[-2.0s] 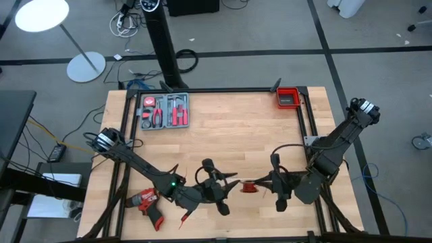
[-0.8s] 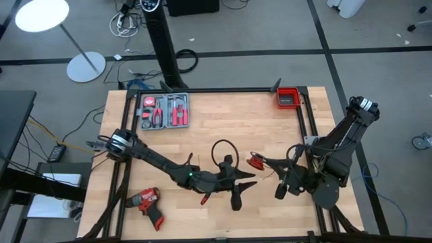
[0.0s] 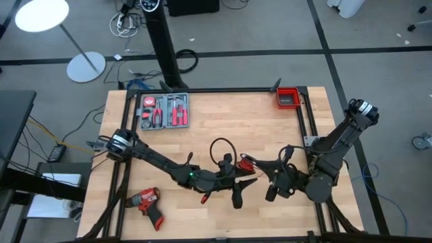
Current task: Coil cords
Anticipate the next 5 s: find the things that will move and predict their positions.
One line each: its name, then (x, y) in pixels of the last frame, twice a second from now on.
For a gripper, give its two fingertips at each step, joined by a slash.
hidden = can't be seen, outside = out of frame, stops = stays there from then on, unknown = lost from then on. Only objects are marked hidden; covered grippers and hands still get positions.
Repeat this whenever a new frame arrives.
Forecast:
red wire spool: (246, 163) (246, 167) (255, 177) (257, 174) (255, 170) (250, 165) (240, 160) (239, 157) (238, 155) (241, 155) (243, 155)
robot's left gripper: (255, 172)/(257, 179) (253, 171)/(253, 171) (244, 166)/(244, 166) (242, 171)/(242, 171) (241, 172)/(241, 172) (242, 170)/(242, 170) (246, 169)/(246, 169) (245, 166)/(246, 166) (245, 163)/(246, 166) (246, 167)/(247, 170) (245, 172)/(246, 175)
robot's right gripper: (255, 161)/(255, 161) (255, 165)/(255, 165) (264, 174)/(264, 174) (266, 172)/(266, 172) (263, 167)/(263, 167) (257, 163)/(257, 163) (248, 158)/(248, 158) (246, 155)/(246, 155) (246, 154)/(246, 154) stops

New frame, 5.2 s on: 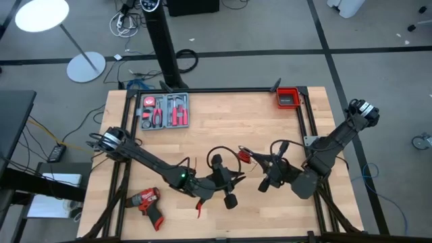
red wire spool: (244, 155) (245, 158) (243, 158) (244, 160) (252, 167) (249, 165) (244, 153) (238, 150) (236, 150) stops
robot's left gripper: (244, 173)/(245, 176) (250, 172)/(252, 175) (251, 164)/(255, 172) (252, 163)/(252, 164) (238, 155)/(238, 156) (235, 160)/(235, 160) (238, 164)/(238, 164) (240, 159)/(240, 159) (241, 159)/(241, 159) (245, 158)/(245, 158) (244, 160)/(245, 163)
robot's right gripper: (252, 154)/(252, 154) (254, 156)/(254, 156) (252, 156)/(252, 156) (252, 157)/(252, 157) (261, 165)/(261, 165) (260, 166)/(260, 166) (252, 151)/(252, 151) (244, 147)/(244, 147) (243, 148)/(243, 148) (241, 146)/(241, 146) (240, 146)/(240, 146)

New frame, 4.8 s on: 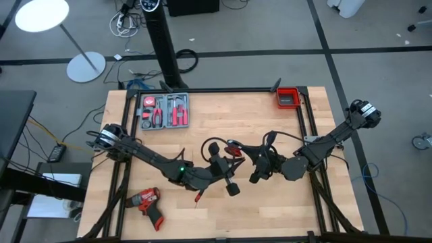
red wire spool: (234, 148) (234, 148) (238, 151) (239, 152) (238, 153) (238, 154) (240, 157) (242, 161) (240, 158) (231, 152) (228, 151)
robot's left gripper: (245, 159)/(245, 160) (243, 162)/(245, 166) (239, 171)/(241, 175) (244, 167)/(246, 171) (245, 157)/(249, 163) (248, 157)/(250, 160) (240, 151)/(240, 151) (228, 147)/(228, 147) (229, 157)/(229, 157) (233, 157)/(233, 157) (233, 157)/(234, 158)
robot's right gripper: (241, 145)/(241, 145) (240, 146)/(240, 146) (247, 150)/(247, 150) (248, 150)/(248, 150) (247, 152)/(247, 152) (246, 152)/(246, 152) (248, 155)/(248, 155) (252, 160)/(252, 160) (249, 155)/(249, 155) (237, 149)/(237, 149) (235, 150)/(235, 150)

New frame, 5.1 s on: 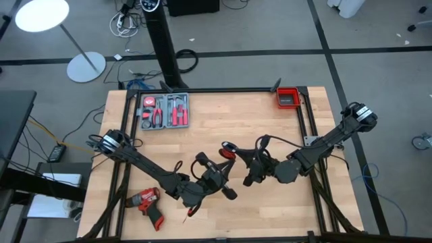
red wire spool: (227, 151) (227, 152) (226, 153) (226, 154) (226, 155) (230, 156) (233, 157) (234, 159) (237, 163) (244, 169) (242, 164)
robot's left gripper: (234, 158)/(235, 159) (236, 160)/(237, 161) (236, 160)/(237, 161) (236, 160)/(237, 162) (236, 161)/(239, 164) (241, 172)/(242, 175) (243, 167)/(246, 172) (244, 162)/(248, 168) (240, 158)/(241, 158) (233, 159)/(233, 159) (237, 167)/(237, 167)
robot's right gripper: (235, 150)/(235, 150) (234, 151)/(234, 151) (234, 153)/(234, 152) (234, 154)/(234, 153) (234, 154)/(234, 154) (238, 154)/(238, 154) (242, 155)/(242, 155) (242, 156)/(242, 156) (244, 159)/(244, 159) (254, 168)/(254, 168) (249, 162)/(249, 162)

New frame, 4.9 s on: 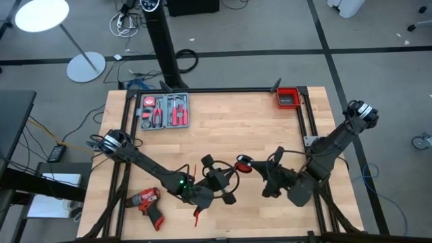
red wire spool: (244, 165) (237, 160) (236, 164) (237, 169) (242, 171) (244, 173) (244, 174) (244, 174) (244, 175) hidden hidden
robot's left gripper: (237, 167)/(237, 167) (240, 166)/(240, 166) (240, 168)/(241, 169) (241, 170)/(242, 172) (244, 172)/(244, 173) (245, 174)/(246, 175) (246, 175)/(246, 176) (246, 175)/(248, 178) (248, 176)/(248, 178) (249, 177)/(249, 177) (256, 176)/(256, 176)
robot's right gripper: (251, 163)/(251, 162) (244, 157)/(244, 157) (242, 162)/(242, 162) (244, 169)/(244, 169) (247, 171)/(247, 171) (248, 173)/(248, 173) stops

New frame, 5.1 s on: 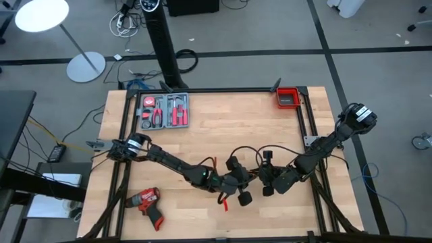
robot's right gripper: (251, 171)/(251, 171) (250, 171)/(250, 171) (250, 174)/(250, 172) (251, 177)/(250, 176) (250, 177)/(250, 175) (250, 177)/(250, 175) (251, 177)/(251, 175) (252, 181)/(251, 175) (255, 181)/(254, 175) (254, 182)/(253, 177) (252, 179)/(251, 175)

